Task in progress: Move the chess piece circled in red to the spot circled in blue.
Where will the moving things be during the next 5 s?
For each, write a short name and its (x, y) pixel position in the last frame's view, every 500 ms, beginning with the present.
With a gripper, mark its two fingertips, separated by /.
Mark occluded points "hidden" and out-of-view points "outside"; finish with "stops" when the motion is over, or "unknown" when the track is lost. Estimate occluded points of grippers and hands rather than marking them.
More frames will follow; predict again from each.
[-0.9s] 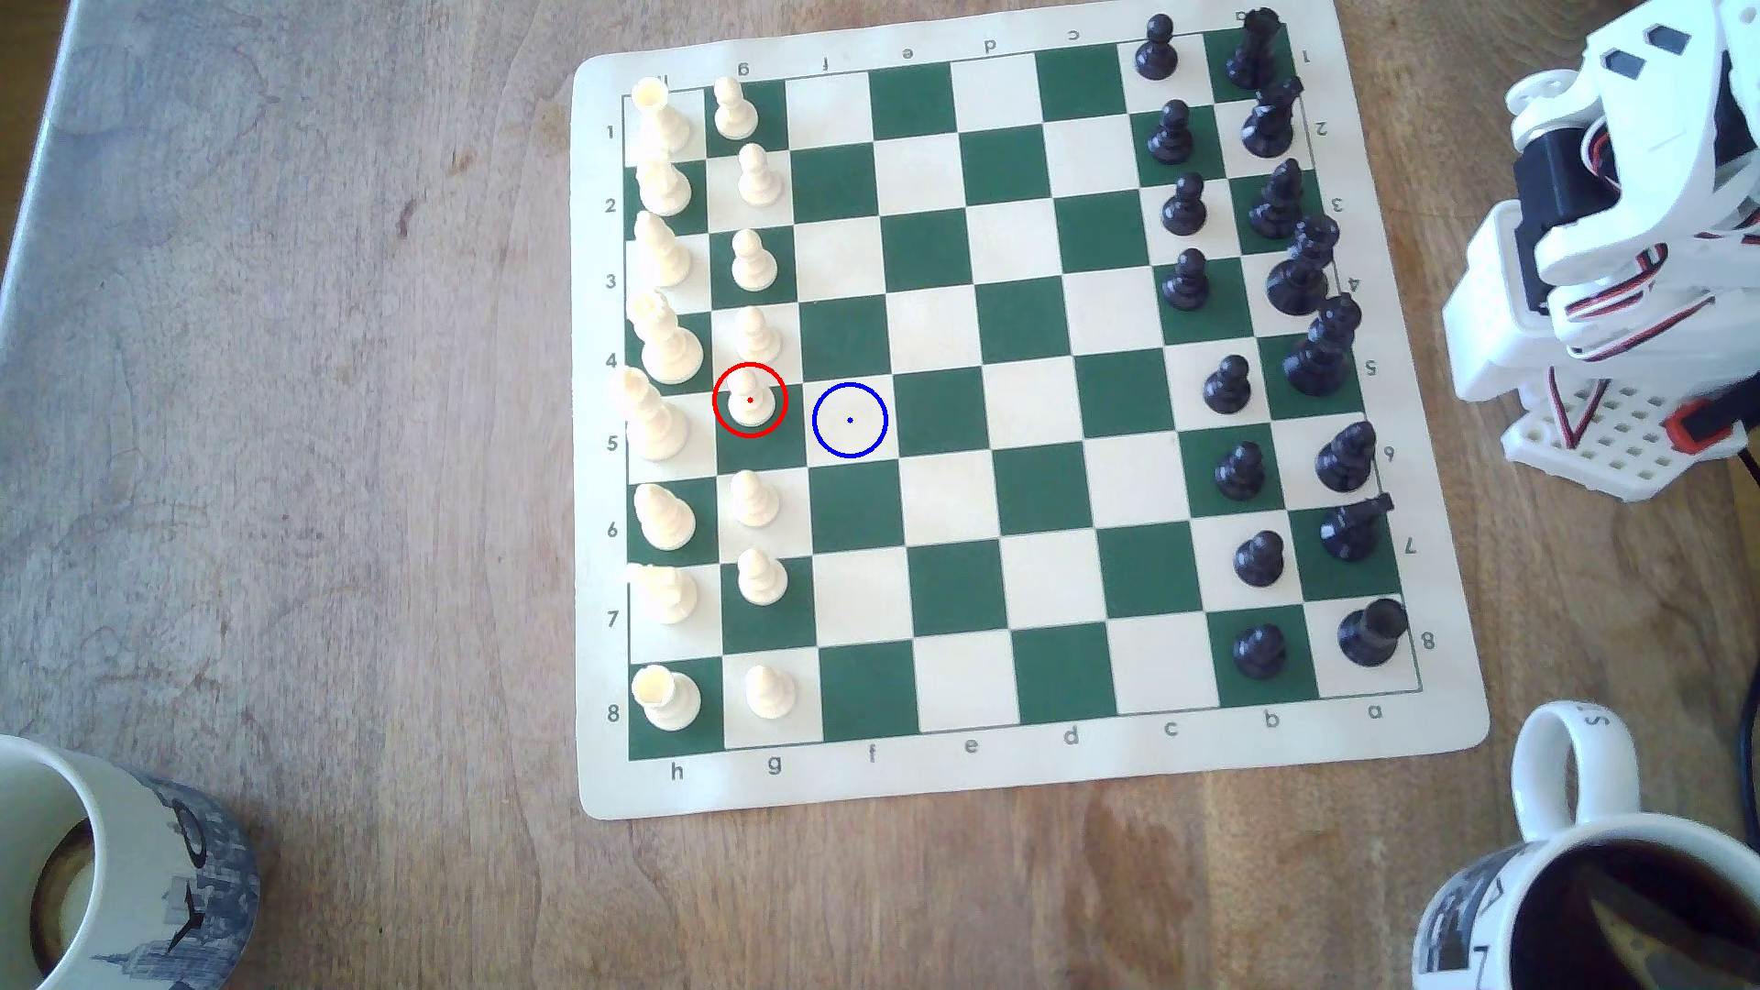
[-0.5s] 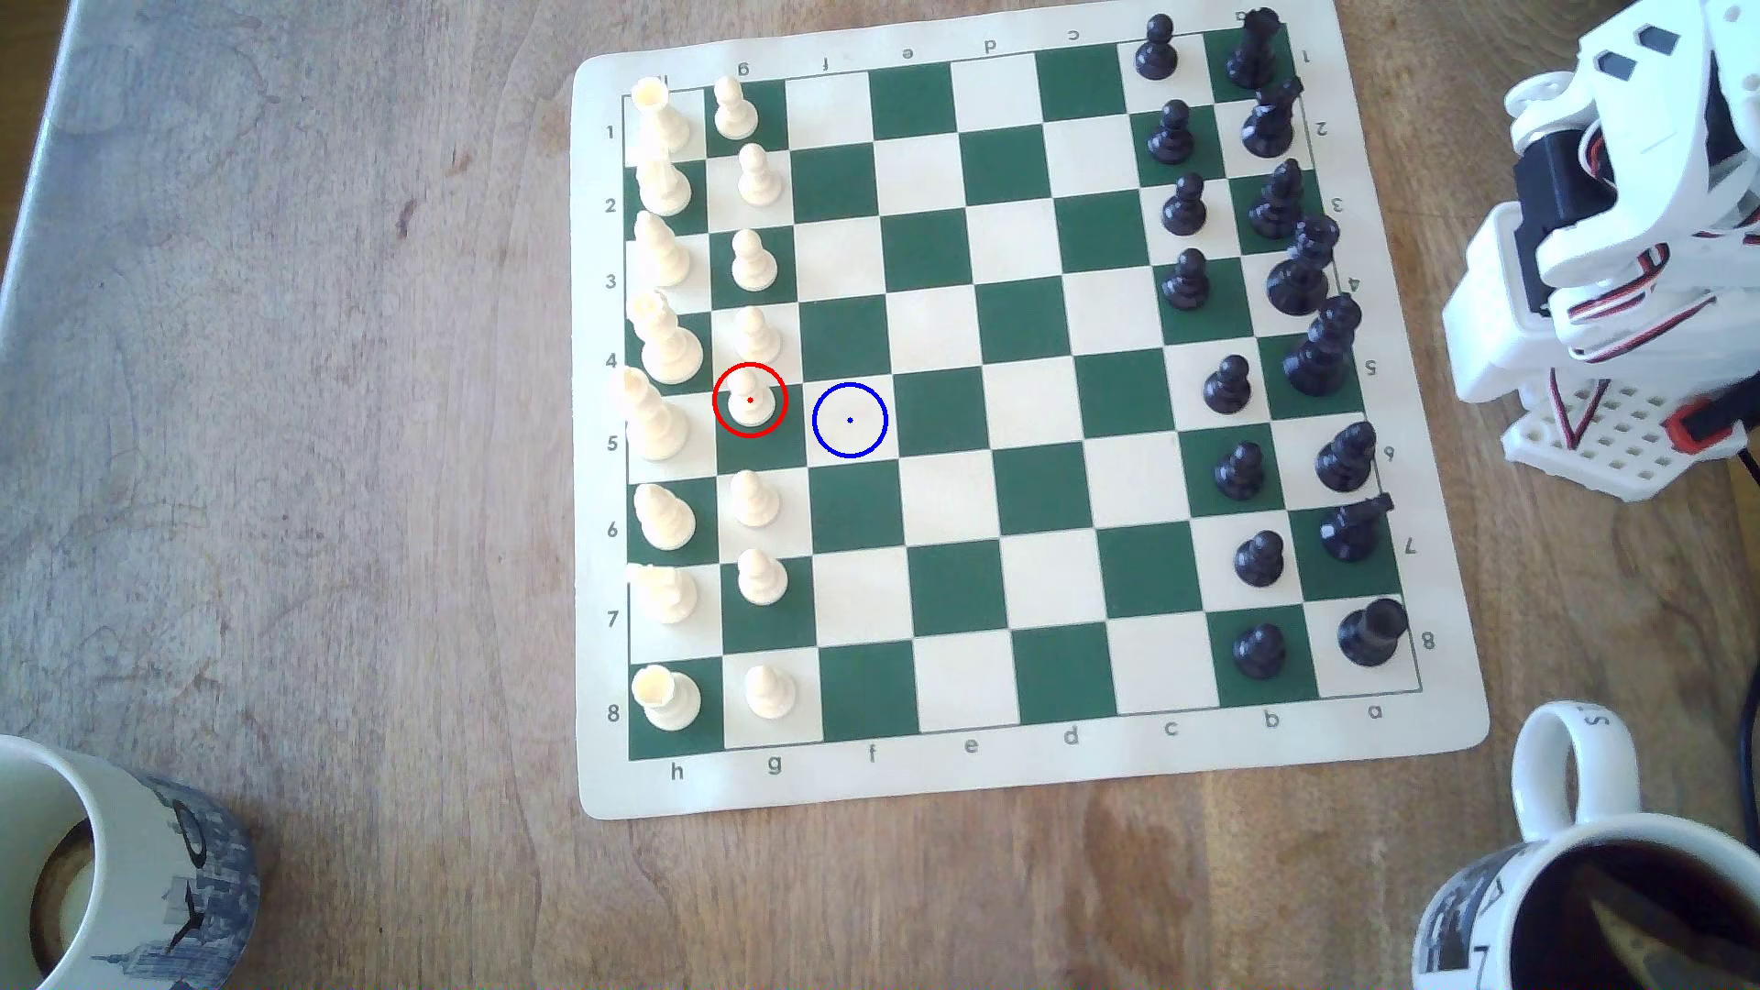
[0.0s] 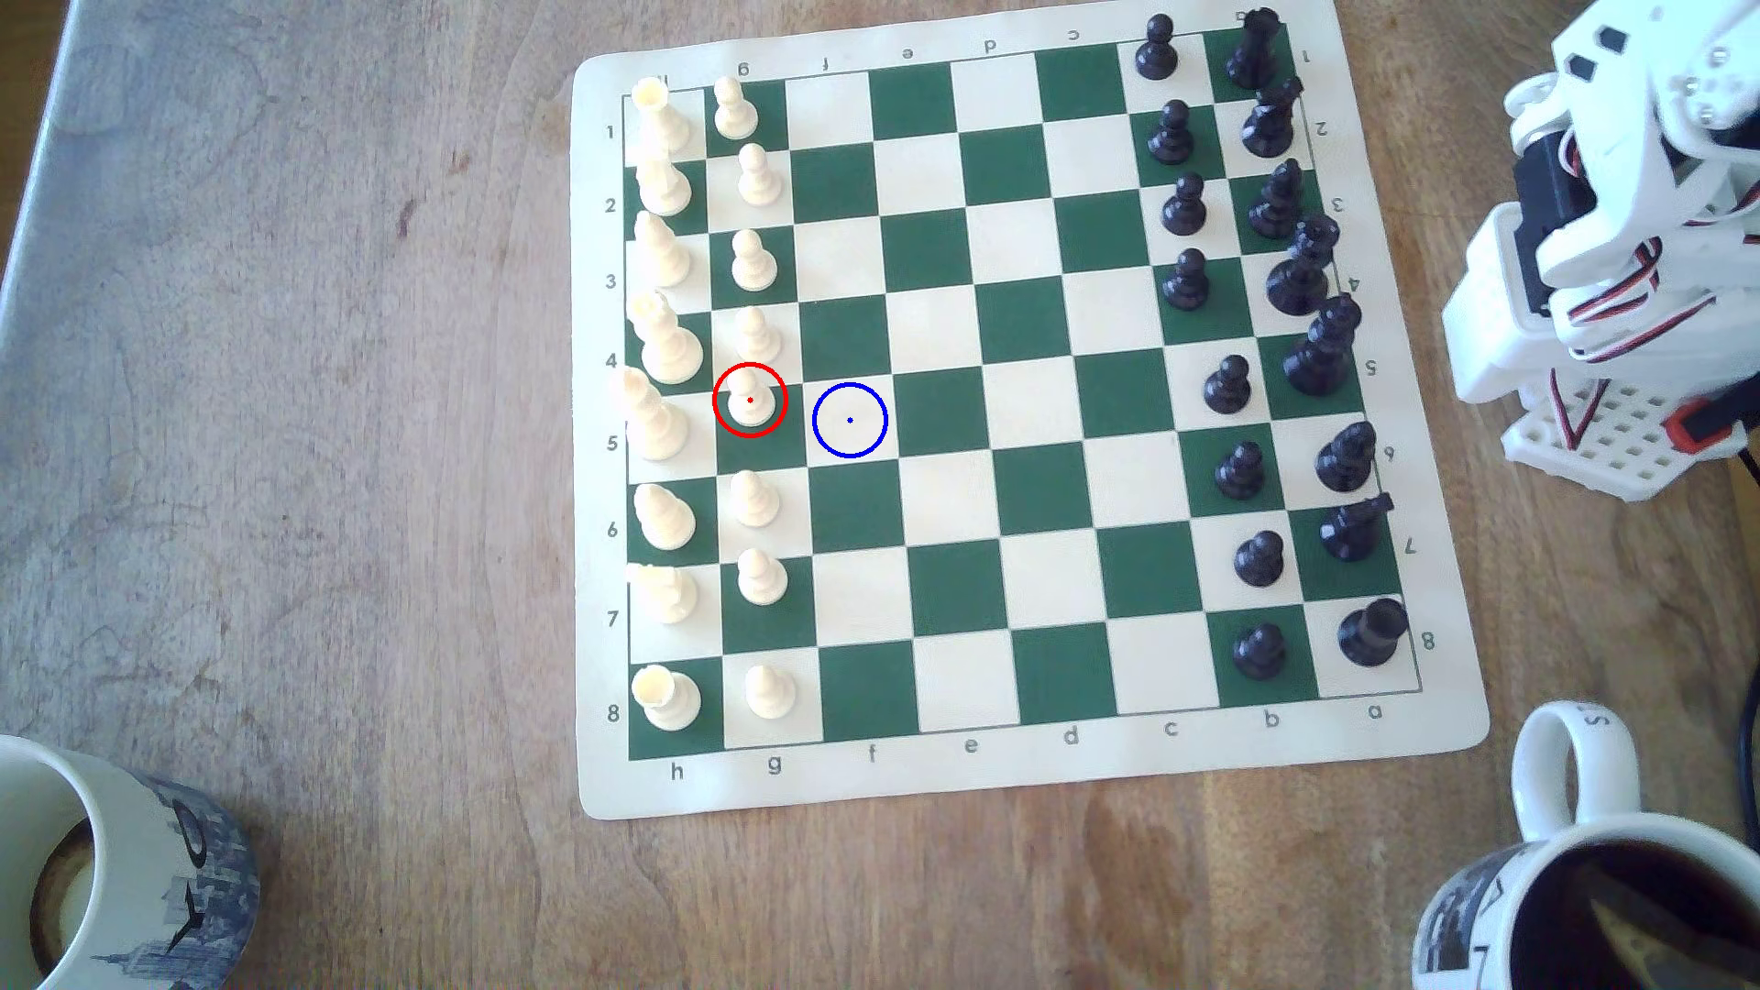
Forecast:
gripper: outside outside outside (952, 60)/(952, 61) (952, 152)/(952, 153) (865, 246)/(866, 260) (784, 318)/(785, 352) (742, 336)/(741, 382) (716, 350)/(714, 387) (719, 364)/(717, 400) (723, 371)/(721, 406)

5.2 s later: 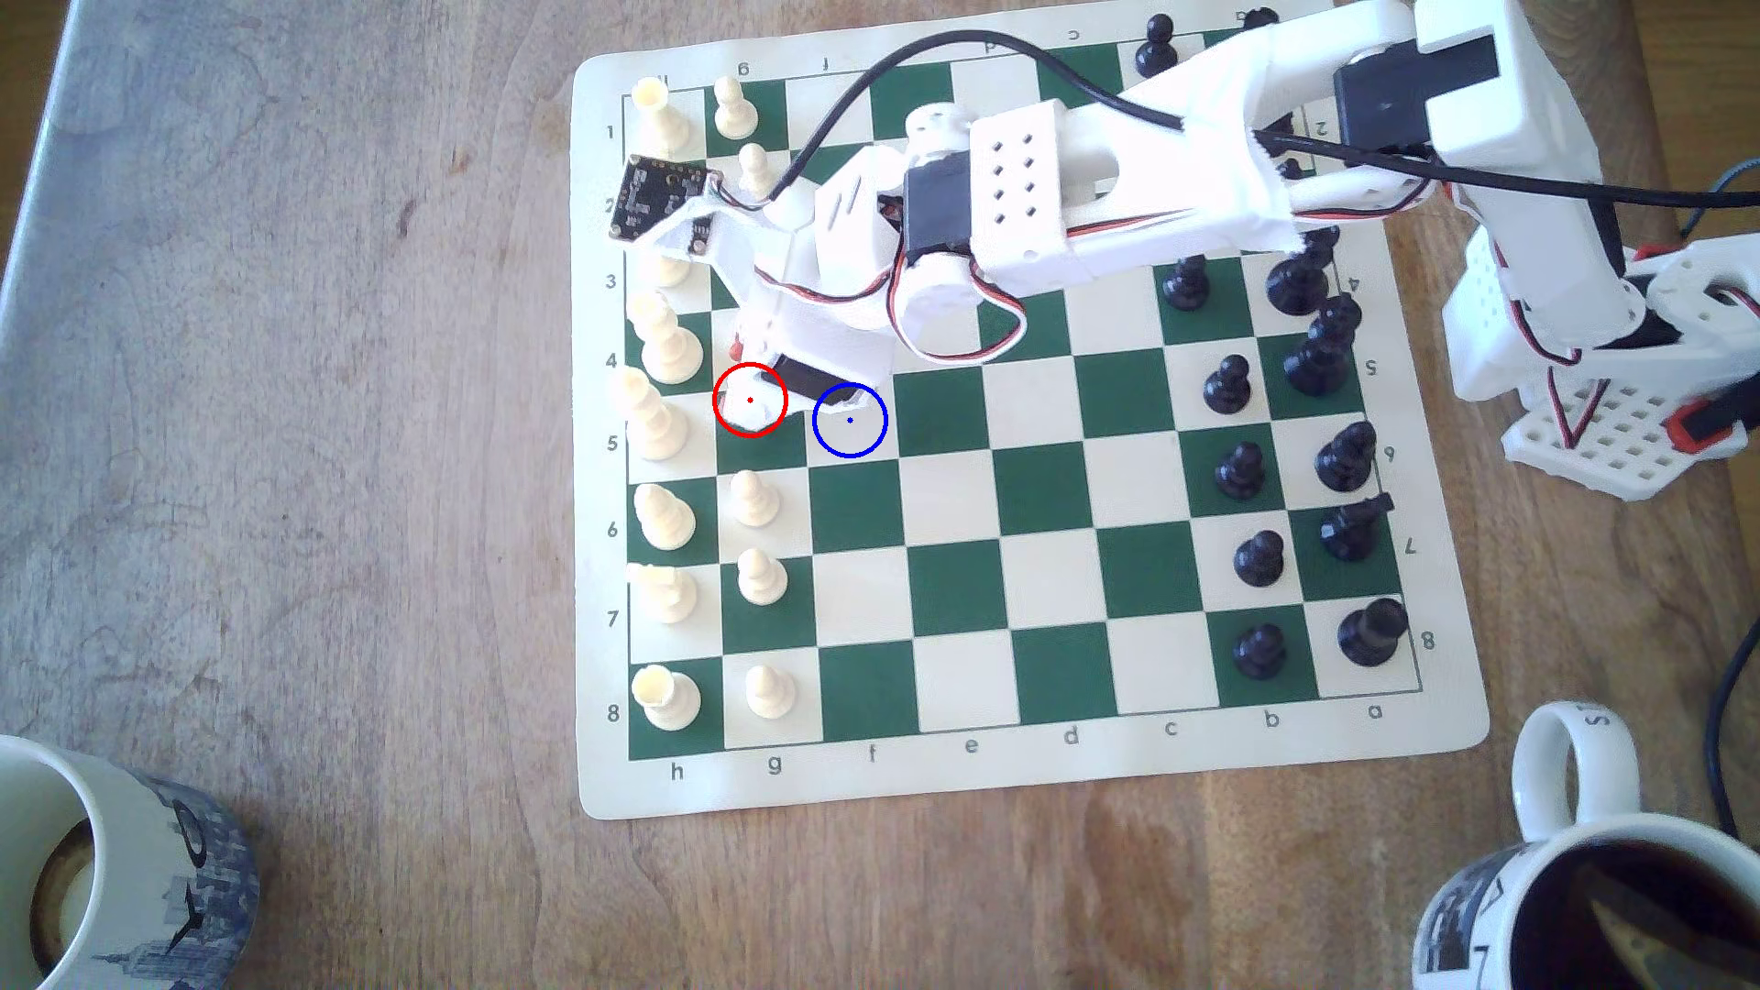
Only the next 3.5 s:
white pawn: (751, 399) (751, 396) (734, 388) (815, 407) (844, 416) stops
gripper: (728, 375)/(727, 405) (732, 380)/(731, 394) (709, 378)/(708, 393) (805, 392)/(805, 407) (805, 407)/(806, 422) (827, 413)/(829, 427) (815, 397)/(818, 443) (835, 305)/(838, 347)

